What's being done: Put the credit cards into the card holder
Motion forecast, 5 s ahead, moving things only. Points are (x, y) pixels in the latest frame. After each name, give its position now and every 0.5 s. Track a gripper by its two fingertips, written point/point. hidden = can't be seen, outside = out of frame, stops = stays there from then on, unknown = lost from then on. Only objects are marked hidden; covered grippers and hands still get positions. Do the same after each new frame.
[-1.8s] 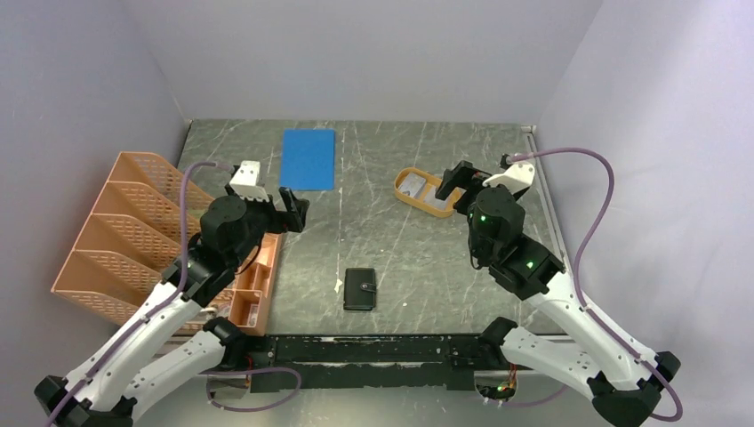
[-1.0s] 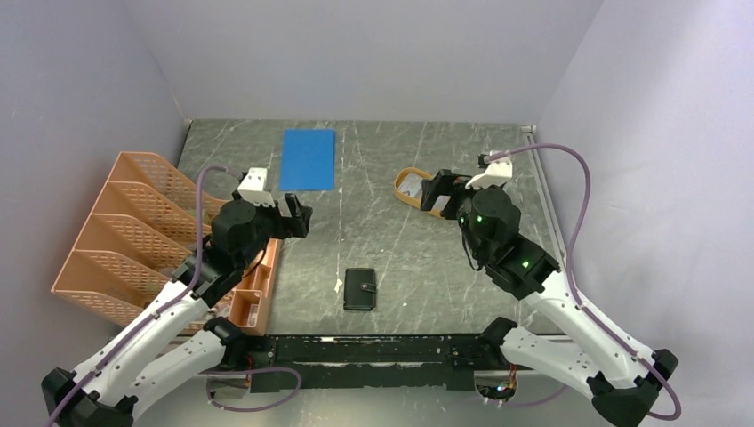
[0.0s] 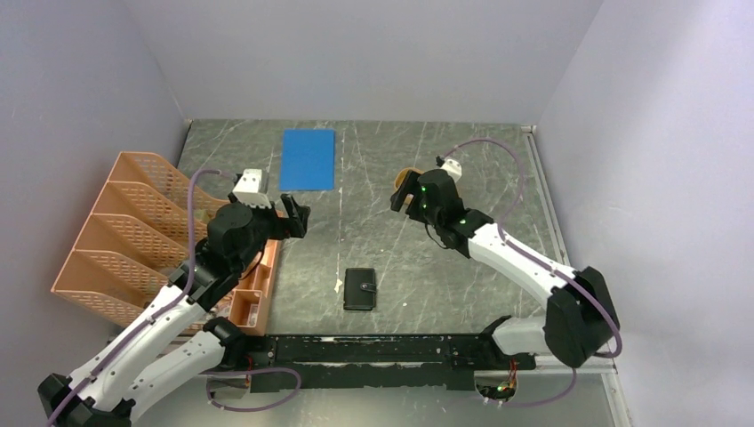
robot's left gripper: (275, 205)/(308, 208) (287, 213)/(316, 216) (324, 262)/(342, 262) (333, 280)/(351, 279) (342, 286)/(360, 286) (351, 282)/(360, 283) (343, 284)/(353, 285) (345, 285)/(360, 286) (342, 277)/(359, 278) (353, 283)/(367, 283) (366, 280)/(370, 281)
robot's right gripper: (393, 197)/(420, 206) (362, 247)/(386, 246) (358, 284)/(376, 277) (368, 294)/(381, 289) (372, 295)/(383, 292) (375, 295)/(382, 294) (381, 293)/(388, 292) stops

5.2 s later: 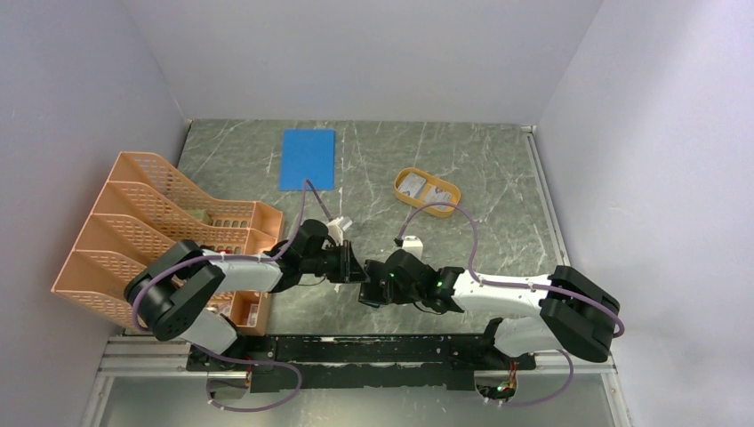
black card holder: (375, 284) (370, 283) (366, 281) (361, 280) (359, 280) (358, 280) (362, 277) (367, 272) (366, 269) stops
robot's left gripper: (368, 280)/(369, 280) (368, 283)/(369, 283) (359, 277)/(360, 277) (355, 278)/(356, 278) (353, 278)/(354, 278) (352, 278)/(353, 278) (350, 277)/(351, 277) (351, 271)/(360, 270) (343, 260)/(365, 261) (347, 264)/(369, 264) (352, 257)/(372, 257)
robot's right gripper: (385, 292)/(393, 291) (386, 292)/(394, 291) (368, 270)/(384, 269) (362, 270)/(373, 269) (364, 273)/(372, 272) (366, 273)/(367, 273) (376, 275)/(376, 275) (393, 272)/(394, 272) (384, 261)/(385, 261) (378, 262)/(379, 262) (377, 262)/(377, 261)

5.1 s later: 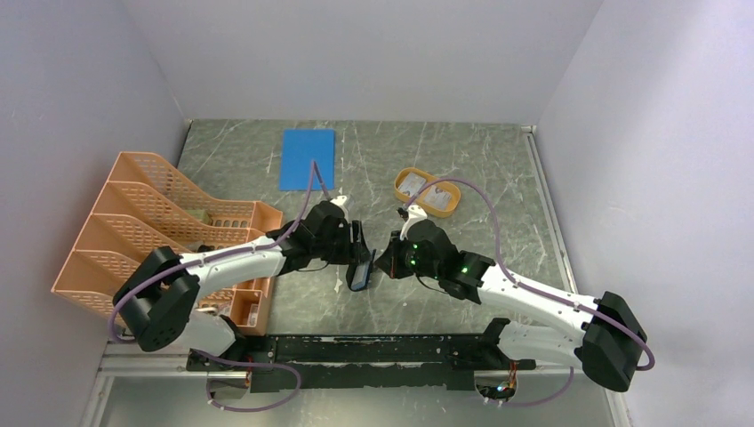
robot's left gripper: (353, 257)/(371, 257) (348, 260)/(367, 261) (338, 245)/(362, 247) (349, 257)/(368, 260) (355, 263)/(365, 264) (356, 261)/(356, 261) stops
robot's right gripper: (377, 262)/(377, 261) (378, 261)/(378, 261) (379, 261)/(379, 261) (381, 258)/(381, 258) (382, 258)/(383, 258) (392, 259)/(392, 259) (380, 259)/(397, 258) (359, 275)/(381, 272) (359, 278)/(383, 273) (368, 273)/(385, 271) (377, 276)/(386, 275)

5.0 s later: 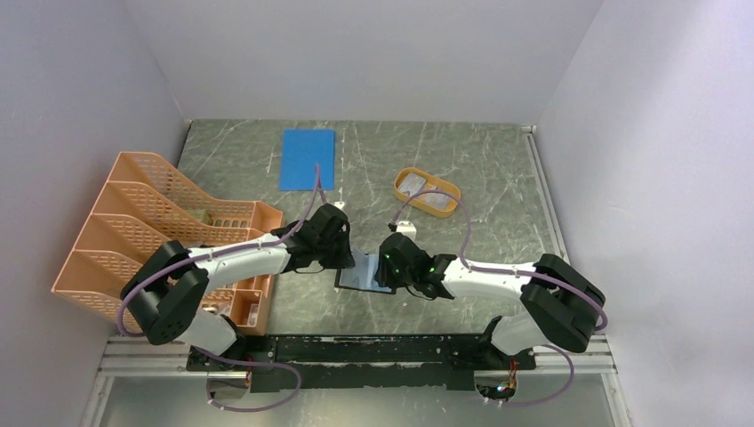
robot's left gripper: (353, 264)/(354, 264) (343, 266)/(353, 266) (347, 254)/(364, 255) (356, 264)/(368, 265) (352, 268)/(352, 268) (345, 269)/(352, 268) (322, 249)/(353, 249) (308, 205)/(341, 215) (306, 209)/(339, 219) (308, 211)/(341, 222) (309, 215)/(342, 225)
robot's right gripper: (377, 276)/(386, 275) (380, 277)/(390, 276) (373, 276)/(394, 275) (372, 275)/(393, 274) (375, 270)/(393, 269) (373, 268)/(388, 268) (385, 245)/(404, 246) (411, 175)/(432, 183) (402, 172)/(424, 178) (415, 172)/(433, 181) (415, 175)/(431, 185)

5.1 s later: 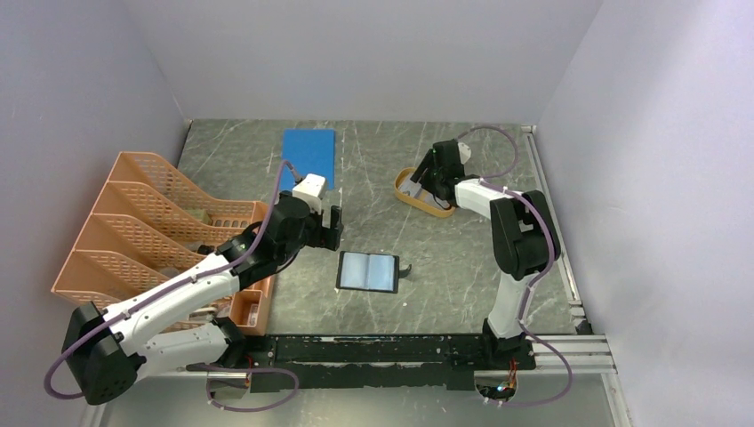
robot's right gripper: (414, 176)/(430, 187) (413, 181)/(428, 191) (414, 182)/(425, 189) (418, 183)/(423, 187) (416, 184)/(427, 192) (415, 183)/(426, 191) (417, 183)/(425, 188) (421, 185)/(427, 190) (411, 189)/(425, 197) (409, 198)/(424, 205) (408, 216)/(424, 221)

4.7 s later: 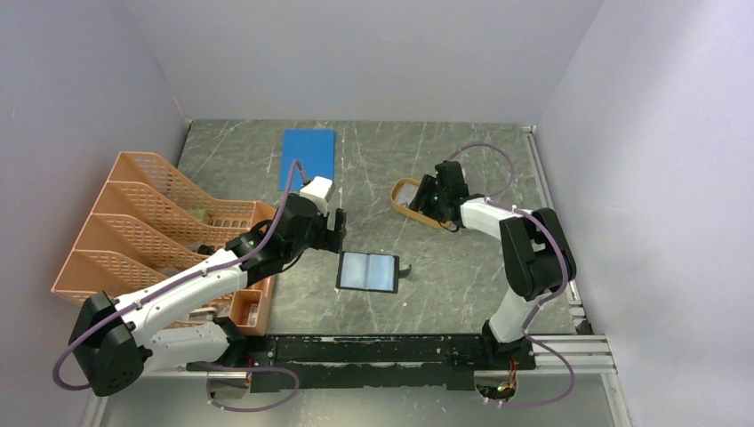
robot's left gripper: (314, 220)/(345, 231) (315, 222)/(346, 232) (316, 222)/(346, 233) (316, 222)/(346, 232) (316, 222)/(346, 233) (316, 223)/(347, 233) (316, 222)/(347, 233) (333, 211)/(363, 219) (358, 207)/(385, 212) (358, 201)/(383, 204) (358, 202)/(382, 204)
robot's right gripper: (410, 207)/(426, 213) (408, 215)/(425, 221) (405, 187)/(424, 197) (401, 195)/(420, 205) (401, 204)/(419, 214) (407, 205)/(418, 211) (415, 205)/(421, 209) (410, 209)/(426, 217) (398, 201)/(421, 212) (394, 199)/(418, 209) (401, 203)/(417, 209)

